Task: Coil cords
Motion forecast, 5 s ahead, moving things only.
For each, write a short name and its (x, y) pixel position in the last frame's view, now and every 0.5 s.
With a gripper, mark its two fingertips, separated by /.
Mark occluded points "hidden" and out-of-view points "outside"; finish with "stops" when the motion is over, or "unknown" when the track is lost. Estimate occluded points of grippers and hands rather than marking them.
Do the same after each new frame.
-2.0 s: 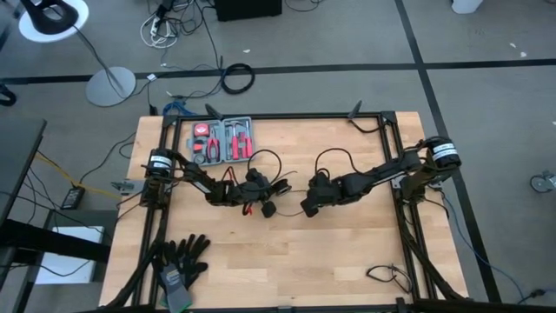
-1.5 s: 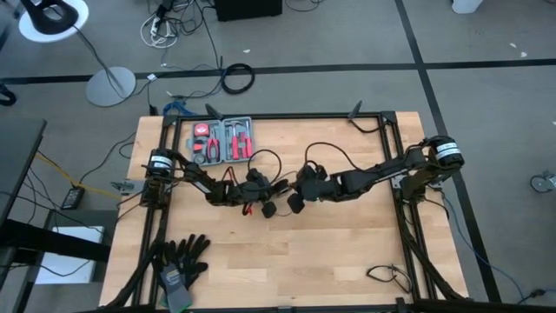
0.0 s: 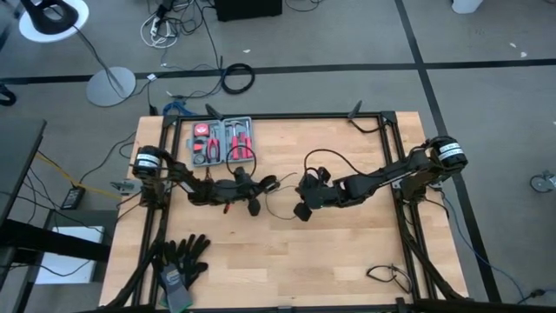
robot's left gripper: (269, 186)/(269, 186) (269, 185)/(269, 185) (269, 185)/(269, 185) (266, 187)/(266, 187) (268, 191)/(268, 191) (268, 192)/(268, 192) (269, 192)/(269, 192) (269, 192)/(269, 192) (270, 191)/(270, 191) (269, 191)/(270, 194) (265, 192)/(267, 197)
robot's right gripper: (296, 190)/(297, 189) (297, 189)/(297, 189) (288, 184)/(289, 182) (292, 187)/(295, 183) (288, 192)/(288, 186) (279, 193)/(279, 188) (278, 195)/(278, 194) stops

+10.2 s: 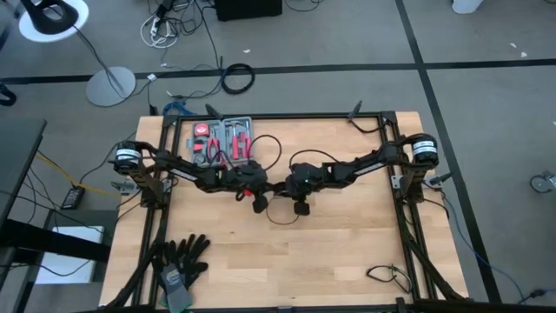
small black spool: (281, 190) (278, 188) (272, 184) (271, 182) (271, 182) (271, 180) (271, 179) (274, 176) (277, 173) (269, 174) (260, 177)
robot's left gripper: (276, 189)/(276, 189) (272, 188)/(272, 188) (265, 184)/(265, 184) (265, 182)/(265, 182) (265, 182)/(265, 182) (265, 180)/(265, 180) (265, 180)/(265, 180) (265, 183)/(265, 183) (270, 174)/(270, 174) (273, 178)/(273, 178) (255, 180)/(255, 180)
robot's right gripper: (284, 195)/(284, 192) (296, 188)/(297, 181) (301, 187)/(303, 183) (292, 197)/(294, 194) (295, 195)/(297, 192) (296, 198)/(298, 195) (297, 198)/(297, 198) (293, 183)/(293, 183) (269, 192)/(269, 192) (281, 190)/(281, 189) (283, 190)/(284, 186)

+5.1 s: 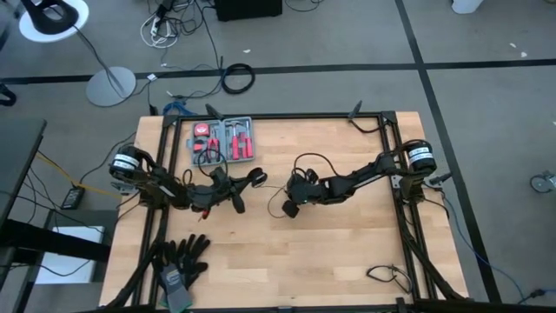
thin dark cord: (280, 197) (281, 195) (278, 193) (273, 192) (271, 195) (264, 195) (265, 192) (270, 187) (270, 184) (269, 183) hidden
robot's right gripper: (285, 192)/(287, 189) (289, 195)/(290, 194) (286, 174)/(286, 174) (270, 183)/(270, 183) (261, 195)/(261, 194) (272, 198)/(274, 195) (274, 195)/(274, 195) (274, 174)/(274, 174) (266, 180)/(266, 180) (272, 180)/(272, 180) (258, 192)/(258, 191)

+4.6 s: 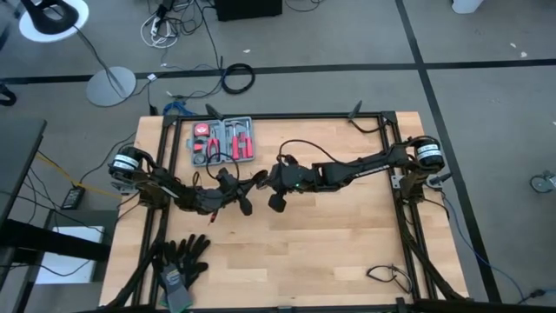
small black spool: (262, 180) (262, 174) (253, 170) (253, 170) (253, 170) (253, 170) (254, 170) (254, 170) (256, 170) (258, 173) (259, 181)
thin dark cord: (268, 183) hidden (261, 184) (263, 177) (264, 177) (264, 180) (265, 179) (261, 183) (256, 191) (257, 195) (267, 187)
robot's left gripper: (256, 180)/(256, 180) (257, 177)/(257, 177) (248, 172)/(248, 172) (248, 172)/(248, 172) (248, 172)/(248, 172) (248, 173)/(248, 173) (248, 173)/(248, 173) (248, 173)/(248, 173) (252, 173)/(252, 173) (253, 174)/(253, 174) (253, 184)/(253, 184)
robot's right gripper: (265, 183)/(265, 183) (258, 195)/(259, 193) (264, 197)/(265, 193) (267, 188)/(269, 185) (269, 188)/(271, 184) (266, 186)/(270, 179) (266, 182)/(267, 181) (262, 189)/(262, 189) (253, 201)/(253, 201) (259, 204)/(259, 204) (280, 181)/(280, 181)

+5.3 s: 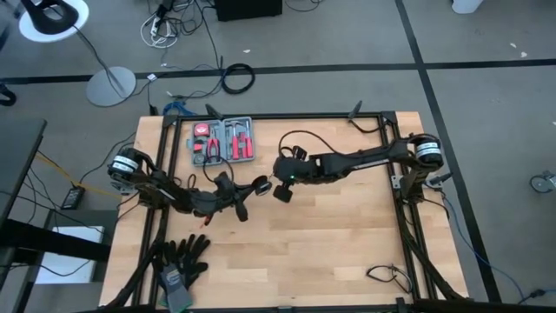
thin dark cord: (270, 178) hidden hidden (267, 189) (269, 190) (269, 190) (269, 190) (268, 191) (266, 193) (263, 193) (268, 192)
robot's right gripper: (276, 173)/(276, 173) (271, 185)/(271, 185) (260, 193)/(260, 193) (270, 194)/(270, 194) (306, 188)/(306, 188) (303, 180)/(303, 180) (278, 194)/(281, 188) (273, 193)/(276, 185) (271, 196)/(271, 196) (267, 197)/(267, 197) (276, 190)/(276, 190)

